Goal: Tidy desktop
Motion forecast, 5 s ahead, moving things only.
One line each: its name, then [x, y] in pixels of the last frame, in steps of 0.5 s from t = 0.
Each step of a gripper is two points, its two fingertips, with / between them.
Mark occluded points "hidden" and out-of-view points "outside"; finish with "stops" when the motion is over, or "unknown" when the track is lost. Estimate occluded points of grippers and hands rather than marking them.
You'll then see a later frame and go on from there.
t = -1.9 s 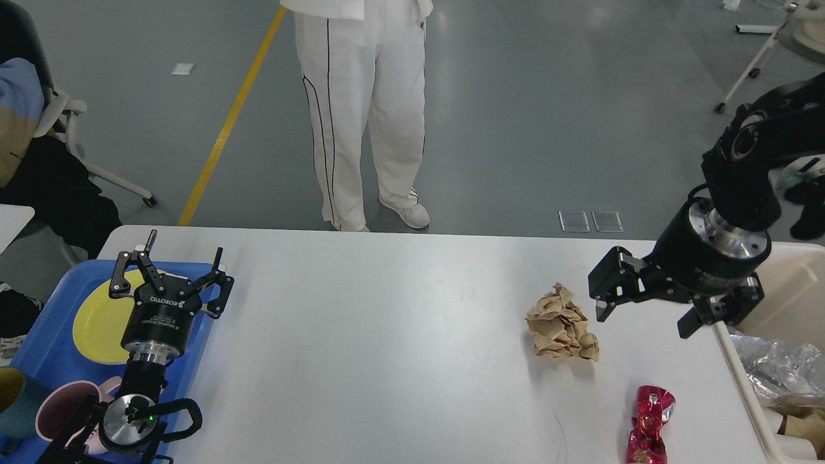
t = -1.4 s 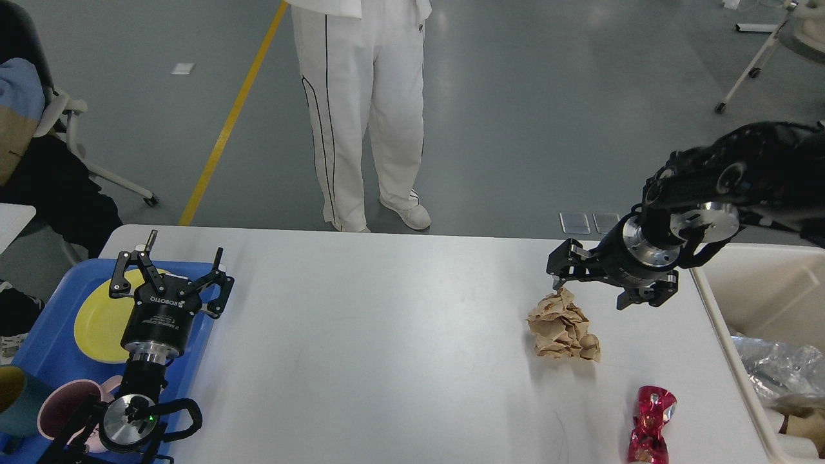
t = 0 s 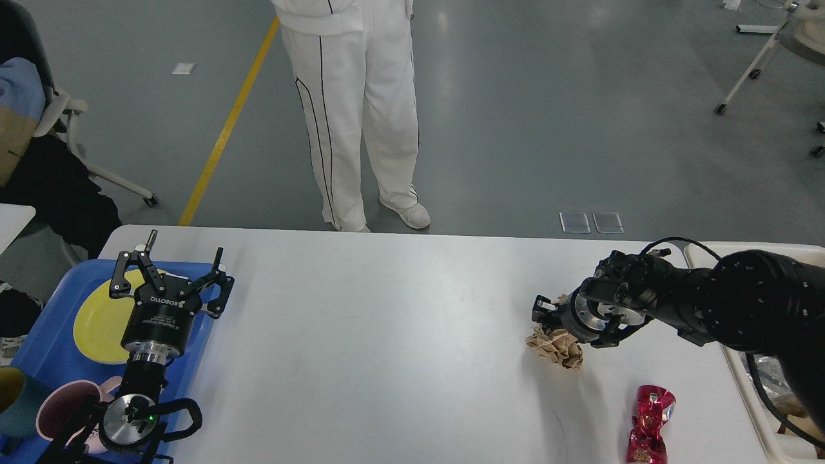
crumpled brown paper: [557, 340] [558, 333] [585, 292] [630, 277] [718, 279] [800, 355] [800, 418] [794, 413] stops
robot's right gripper: [558, 333]/[558, 333] [563, 331]/[563, 331] [587, 279]/[587, 279] [620, 270]/[620, 270] [743, 277]/[743, 277] [813, 342]/[813, 342] [805, 373]/outside [788, 359]/outside [780, 308]/outside [668, 246]/[727, 261] [593, 225]/[659, 234]

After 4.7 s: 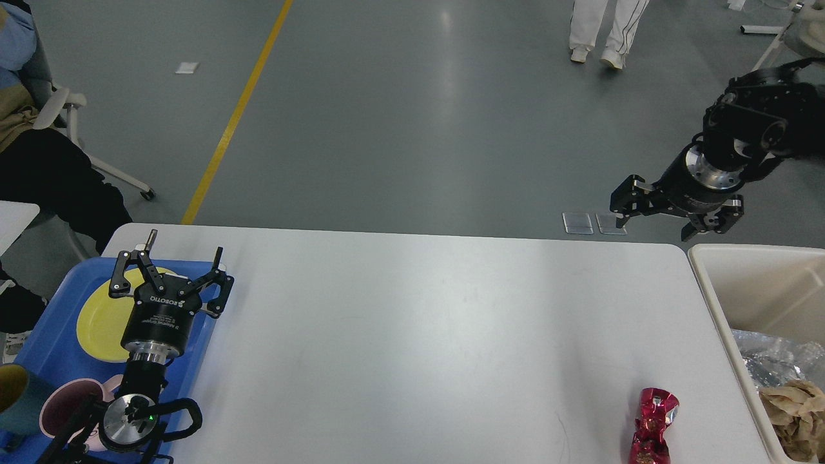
crushed red can: [650, 425] [650, 425] [650, 425] [650, 425] [650, 425] [650, 425] [650, 425] [641, 428] [626, 403] [619, 328] [654, 241]
robot's right gripper: [623, 228]/[683, 239] [587, 234]/[659, 243] [598, 247]/[679, 258] [594, 266]/[671, 278] [631, 357]/[703, 371] [628, 410]/[690, 429] [615, 415]/[673, 436] [628, 429]/[646, 436] [632, 427]/[632, 427] [612, 321]/[612, 321] [624, 235]/[624, 235]

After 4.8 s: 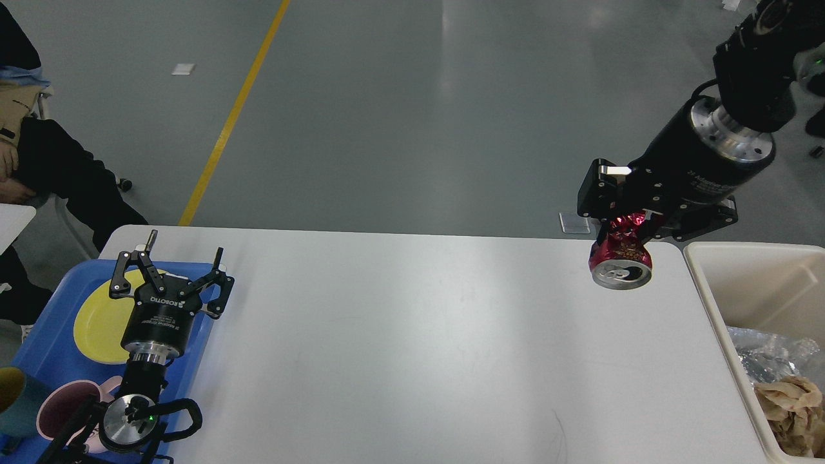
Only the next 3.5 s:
crushed red can: [621, 249] [719, 226] [784, 294] [806, 360] [792, 399] [785, 406] [778, 413] [777, 414]
robot's right gripper: [612, 242]/[612, 242] [709, 218]/[709, 218] [815, 285]/[815, 285] outside [780, 383]/outside [786, 369]/outside [798, 224]/[808, 275] [692, 169]/[660, 213]

